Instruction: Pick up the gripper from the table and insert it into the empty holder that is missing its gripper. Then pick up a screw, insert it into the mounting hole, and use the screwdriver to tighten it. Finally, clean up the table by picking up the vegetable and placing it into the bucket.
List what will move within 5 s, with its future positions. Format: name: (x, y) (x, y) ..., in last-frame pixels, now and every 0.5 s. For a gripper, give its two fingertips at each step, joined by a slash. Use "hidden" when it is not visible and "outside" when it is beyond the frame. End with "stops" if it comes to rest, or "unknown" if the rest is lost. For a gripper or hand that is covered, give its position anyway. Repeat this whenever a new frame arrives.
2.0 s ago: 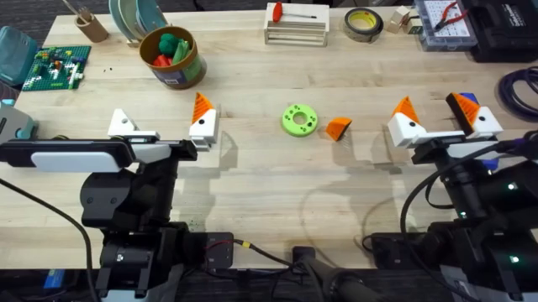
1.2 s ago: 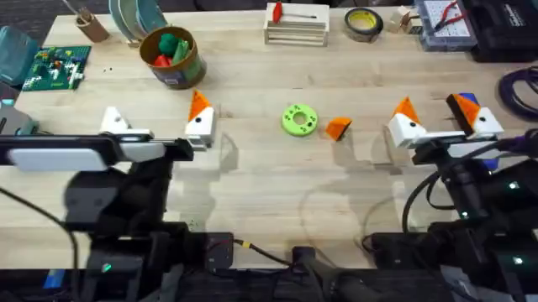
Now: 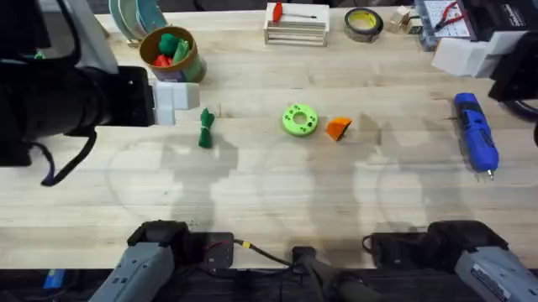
left gripper: (112, 94)/(195, 96) (131, 113)/(214, 112) (134, 114)/(216, 114) (126, 105)/(205, 107) (118, 96)/(195, 99) (118, 35)/(221, 24) (118, 17)/(229, 8) (124, 28)/(231, 19) (118, 0)/(238, 0) (165, 55)/(261, 81) (178, 84)/(262, 109)

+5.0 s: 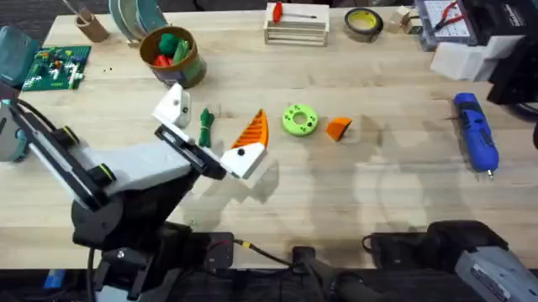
left gripper: (178, 84)/(262, 109) (201, 108)/(269, 128) (202, 108)/(270, 129) (202, 108)/(270, 129) (210, 111)/(276, 140) (235, 123)/(291, 174) stops
right gripper: (431, 59)/(446, 67) (431, 59)/(446, 67) (431, 59)/(446, 67) (431, 59)/(446, 67) (431, 59)/(446, 67) (431, 59)/(446, 67) (427, 55)/(442, 65) (358, 102)/(378, 106) (326, 133)/(352, 123) stops

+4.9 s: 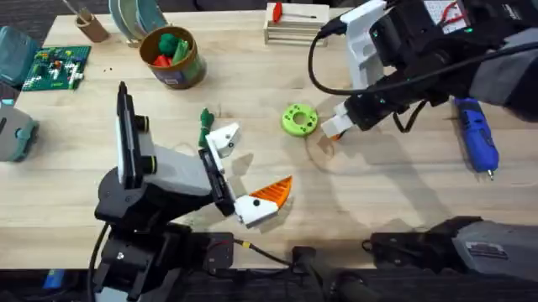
orange gripper finger: (338, 128) (336, 129) (343, 109) (350, 89) (377, 75) (333, 92) (284, 130) (269, 135) (248, 145) (246, 144) (240, 140)
right gripper: (329, 134)/(350, 122) (330, 134)/(343, 127) (340, 111)/(350, 108) (349, 88)/(356, 90) (376, 69)/(381, 76) (330, 87)/(335, 95) (286, 123)/(290, 133) (272, 128)/(278, 138) (251, 136)/(258, 147) (249, 133)/(256, 145) (243, 128)/(249, 141)

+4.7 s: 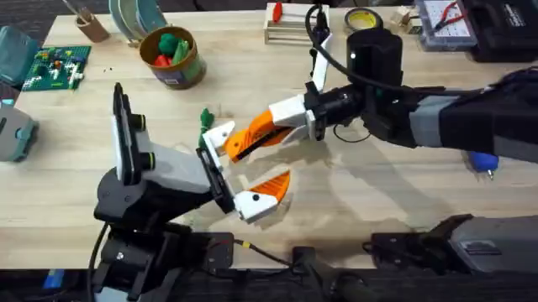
orange gripper finger: (245, 143) (237, 138) (230, 133) (227, 131) (227, 131) (228, 132) (232, 136) (236, 139) (233, 137) (232, 137) (241, 143)
left gripper: (234, 122)/(290, 170) (228, 119)/(287, 164) (223, 116)/(283, 157) (220, 115)/(282, 155) (220, 116)/(282, 155) (221, 116)/(282, 156) (227, 119)/(285, 163) (231, 122)/(287, 169) (228, 120)/(286, 165) (228, 120)/(286, 164) (268, 136)/(292, 180)
right gripper: (248, 132)/(255, 144) (240, 126)/(246, 139) (231, 120)/(236, 133) (227, 118)/(232, 131) (227, 119)/(232, 132) (227, 121)/(232, 133) (229, 125)/(235, 137) (232, 128)/(238, 140) (229, 125)/(234, 138) (227, 126)/(233, 138) (238, 132)/(245, 143)

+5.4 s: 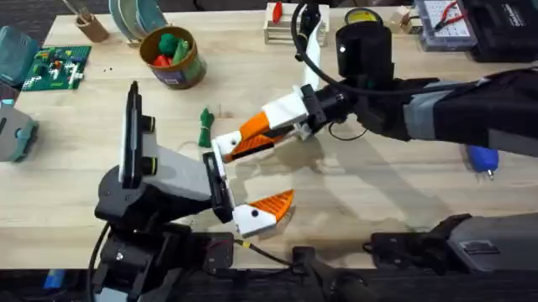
right gripper: (240, 133)/(250, 148) (259, 99)/(269, 113) (290, 75)/(308, 87) (295, 88)/(310, 96) (299, 102)/(313, 104) (299, 115)/(313, 112) (297, 126)/(311, 119) (297, 132)/(312, 122) (299, 130)/(311, 122) (303, 127)/(308, 122) (303, 127)/(309, 122)

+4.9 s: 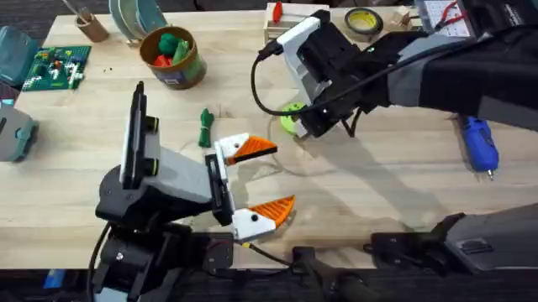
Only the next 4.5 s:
right gripper: (303, 127)/(308, 122) (301, 127)/(309, 121) (301, 127)/(309, 121) (302, 126)/(308, 122) (303, 125)/(306, 122) (303, 120)/(306, 118) (313, 96)/(316, 94) (301, 92)/(304, 90) (270, 107)/(274, 105) (240, 123)/(243, 121)

